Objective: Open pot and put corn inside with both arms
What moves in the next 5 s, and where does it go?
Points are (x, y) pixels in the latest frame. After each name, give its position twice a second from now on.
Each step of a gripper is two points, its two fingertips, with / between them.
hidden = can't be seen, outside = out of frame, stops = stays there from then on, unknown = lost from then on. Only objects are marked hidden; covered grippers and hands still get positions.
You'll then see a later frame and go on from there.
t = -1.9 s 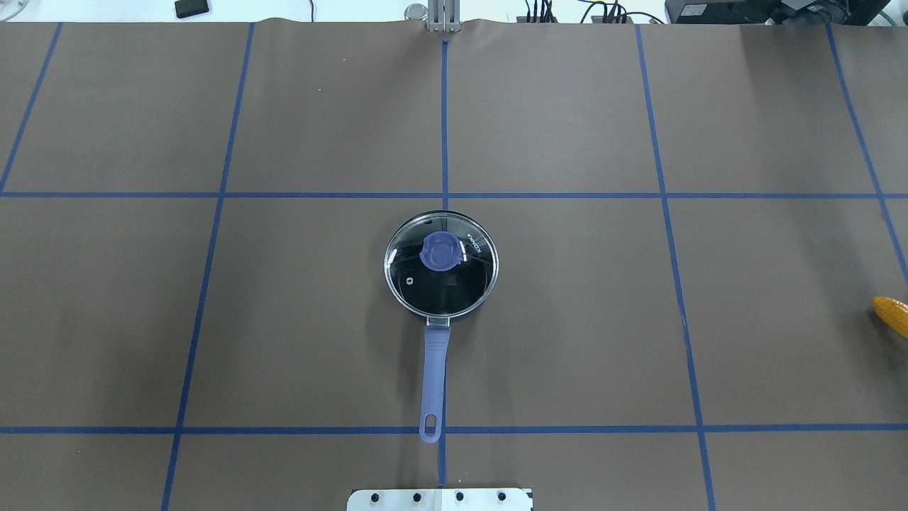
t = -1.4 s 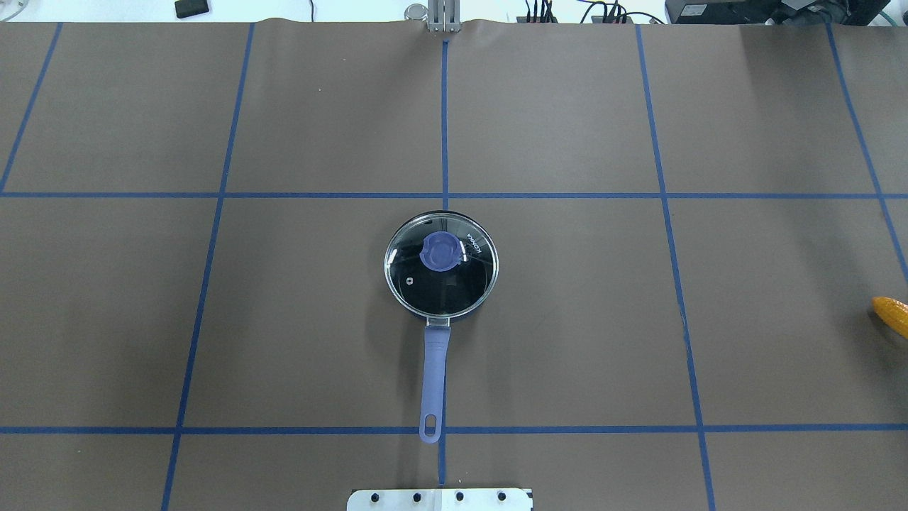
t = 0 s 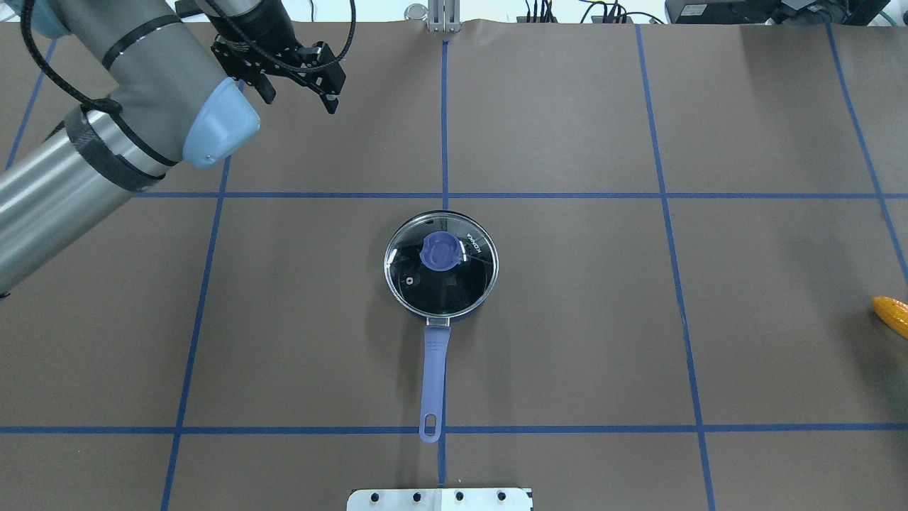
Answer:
glass lid with blue knob: (441, 264) (441, 264) (441, 264) (441, 264) (441, 264) (441, 264) (434, 265) (425, 265) (412, 253) (392, 232) (341, 209)
robot's left gripper: (276, 98)/(333, 108) (344, 130)/(400, 147) (385, 177)/(440, 198) (408, 223)/(461, 246) (414, 235)/(465, 258) (420, 236)/(466, 256) (415, 242)/(455, 259) (411, 247)/(445, 261) (412, 244)/(445, 258) (396, 217)/(429, 230) (315, 184)/(346, 197)

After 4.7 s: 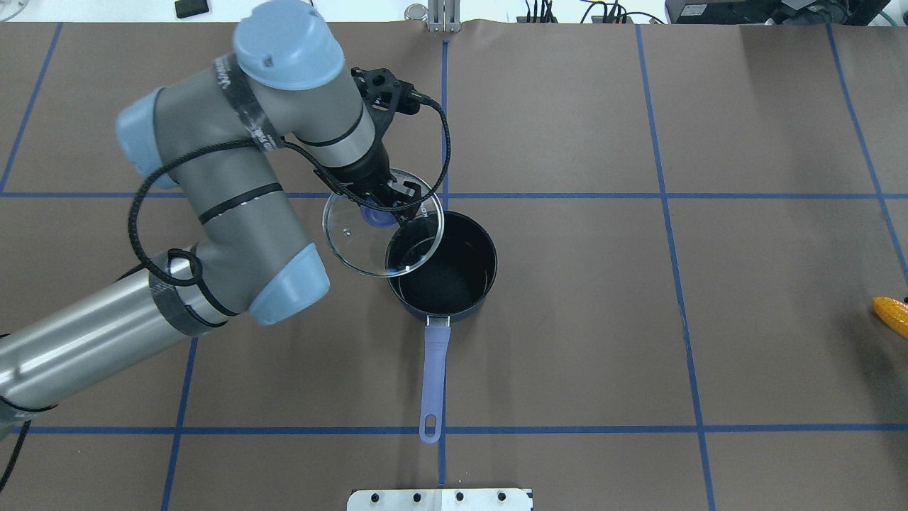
glass lid with blue knob: (383, 223) (311, 198) (238, 174) (201, 162) (198, 162) (197, 162) (191, 168) (176, 182) (158, 193) (135, 194) (118, 199)
yellow corn cob: (895, 317) (895, 317) (895, 317) (895, 317) (895, 317) (894, 316) (880, 299) (852, 265) (764, 227) (642, 232) (564, 250)
robot's left gripper: (368, 204)/(401, 217) (276, 169)/(306, 183) (202, 147)/(228, 162) (184, 143)/(210, 159) (183, 143)/(210, 159) (183, 143)/(209, 158) (180, 146)/(207, 161) (163, 161)/(189, 177) (144, 175)/(167, 192) (120, 176)/(141, 192) (104, 183)/(123, 198)
robot's right gripper: outside outside outside outside outside outside (907, 335)/outside (860, 287)/(867, 269) (763, 247)/(777, 232) (626, 252)/(646, 241) (550, 269)/(573, 259)

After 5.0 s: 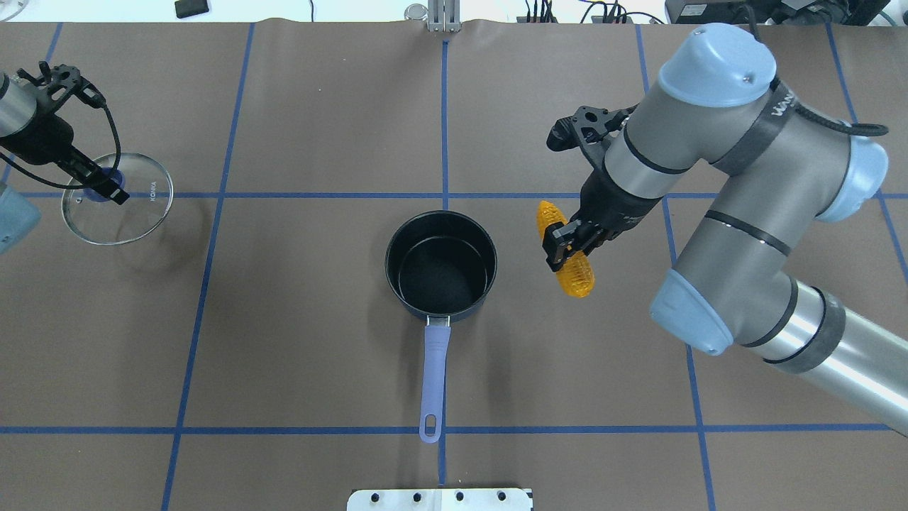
glass lid with blue knob: (118, 199) (121, 206) (123, 213) (126, 220) (133, 224) (140, 229) stops
yellow corn cob: (565, 250) (539, 266) (513, 282) (488, 299) (473, 280) (460, 260) (447, 246) (438, 257) (429, 268) (424, 274) (424, 274)
robot's left gripper: (104, 183)/(123, 198) (103, 197)/(121, 210) (107, 204)/(126, 215) (112, 205)/(131, 215) (119, 211)/(139, 222) (117, 210)/(143, 225) (113, 203)/(142, 221) (101, 195)/(130, 213) (46, 154)/(79, 172) outside outside
robot's right gripper: (553, 268)/(575, 258) (508, 296)/(532, 287) (482, 309)/(505, 300) (474, 317)/(498, 308) (460, 301)/(484, 292) (441, 271)/(466, 265) (434, 260)/(458, 255) (422, 249)/(472, 240) (515, 211)/(569, 204) (625, 191)/(678, 170) (740, 121)/(800, 103)

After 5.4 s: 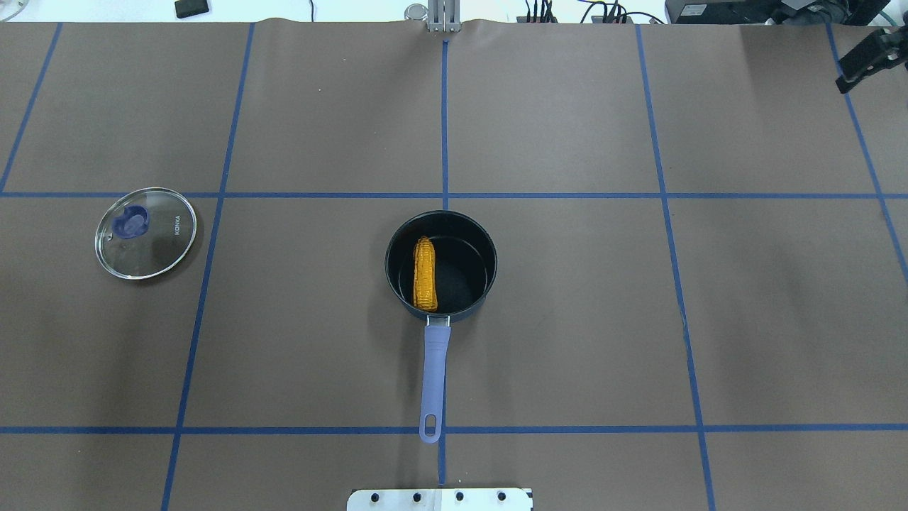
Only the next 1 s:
robot's right gripper: (842, 89)/(905, 73) outside outside

